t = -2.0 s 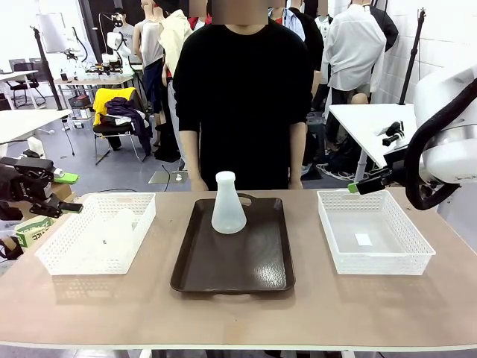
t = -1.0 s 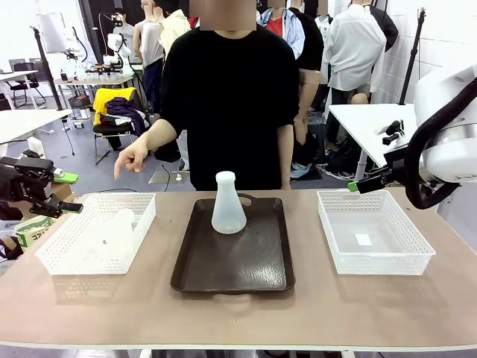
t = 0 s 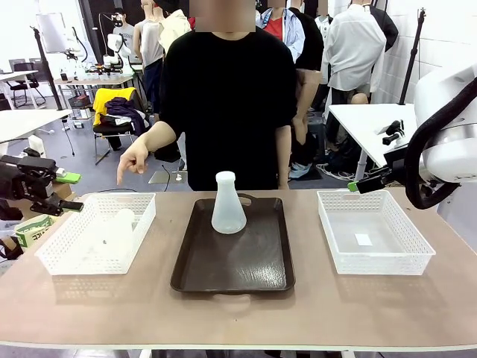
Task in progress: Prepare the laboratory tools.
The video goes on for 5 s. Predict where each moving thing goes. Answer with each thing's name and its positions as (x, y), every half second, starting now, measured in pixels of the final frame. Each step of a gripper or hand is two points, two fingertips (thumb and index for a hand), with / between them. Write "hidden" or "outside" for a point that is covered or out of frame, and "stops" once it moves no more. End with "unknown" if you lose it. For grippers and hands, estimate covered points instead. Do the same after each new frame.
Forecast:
hand on the left: (139, 171)/(119, 184) (146, 171)/(128, 186) (151, 172)/(133, 186) (152, 174)/(134, 187) (161, 173)/(143, 189) (165, 173)/(146, 189) (166, 172)/(148, 187) (167, 171)/(148, 185) (166, 169)/(147, 184) (175, 173)/(162, 179) (188, 183)/(181, 188)
robot's left gripper: (79, 181)/(82, 207) (109, 171)/(91, 185) (121, 203)/(91, 207) (128, 203)/(99, 207) (134, 212)/(105, 215) (140, 210)/(112, 214) (138, 210)/(110, 213) (136, 217)/(108, 219) (135, 217)/(107, 220) (131, 222)/(114, 224) (131, 222)/(115, 224)

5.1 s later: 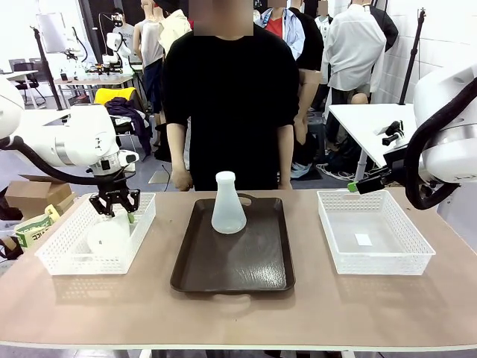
large translucent plastic conical flask: (110, 233) (110, 233) (110, 233) (110, 233) (109, 233) (106, 230) (101, 224) (94, 215) (95, 208) (100, 202) (116, 191)
hand on the left: (191, 186)/(185, 191) (192, 192)/(186, 200) (192, 194)/(187, 202) (192, 195)/(187, 203) (192, 195)/(187, 203) (191, 195)/(187, 203) (191, 194)/(187, 203) (193, 193)/(187, 202) (196, 192)/(191, 201) (202, 192)/(197, 201) (205, 192)/(200, 201)
hand on the right: (279, 190)/(283, 199) (279, 190)/(284, 199) (279, 190)/(284, 199) (280, 190)/(285, 199) (283, 189)/(286, 196) (283, 173)/(278, 179) (276, 160)/(270, 167) (259, 174)/(259, 191) (253, 179)/(256, 200) (255, 178)/(258, 200) (257, 176)/(259, 199)
robot's left gripper: (131, 222)/(115, 224) (131, 222)/(116, 224) (131, 222)/(116, 224) (131, 222)/(116, 224) (131, 222)/(115, 224) (127, 218)/(112, 220) (123, 214)/(107, 215) (118, 199)/(102, 201) (118, 184)/(103, 188) (119, 186)/(105, 189) (142, 160)/(132, 162)

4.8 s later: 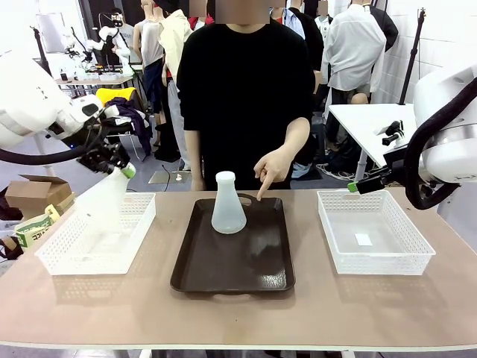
large translucent plastic conical flask: (103, 199) (135, 179) (138, 180) (161, 187) (195, 201) (218, 218) (227, 229) (228, 235) (232, 240) (236, 243) (238, 243)
hand on the right: (256, 177)/(259, 199) (258, 176)/(259, 198) (259, 175)/(259, 198) (258, 174)/(259, 197) (259, 174)/(260, 197) (262, 173)/(263, 195) (273, 165)/(271, 179) (290, 178)/(292, 185) (292, 191)/(296, 199) outside outside
robot's left gripper: (132, 175)/(119, 177) (159, 149)/(153, 148) (158, 150)/(157, 150) (167, 154)/(167, 153) (213, 179)/(213, 170) (233, 195)/(234, 184) (239, 208)/(240, 198) (240, 215)/(241, 205) (240, 219)/(241, 207) (229, 229)/(232, 210) (223, 233)/(227, 214)

